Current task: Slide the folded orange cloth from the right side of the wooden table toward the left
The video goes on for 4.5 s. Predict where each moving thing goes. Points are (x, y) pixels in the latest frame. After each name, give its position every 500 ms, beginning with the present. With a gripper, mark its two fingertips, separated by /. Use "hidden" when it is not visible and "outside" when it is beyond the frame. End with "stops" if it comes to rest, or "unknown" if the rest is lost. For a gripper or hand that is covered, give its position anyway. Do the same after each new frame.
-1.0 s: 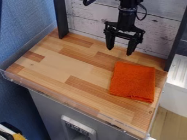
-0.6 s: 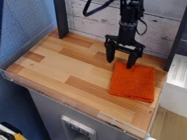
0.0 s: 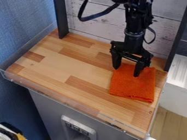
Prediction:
folded orange cloth: (134, 82) (134, 82) (134, 82) (134, 82) (134, 82) (134, 82) (133, 82) (112, 78) (92, 75) (77, 73)
black robot gripper: (116, 69)/(136, 77) (120, 72)/(140, 80) (123, 73)/(143, 82) (130, 76)/(137, 79) (131, 77)/(135, 78) (130, 81)/(134, 82) (129, 82)/(133, 84) (109, 79)/(113, 80) (89, 76)/(93, 77) (75, 74)/(78, 75)

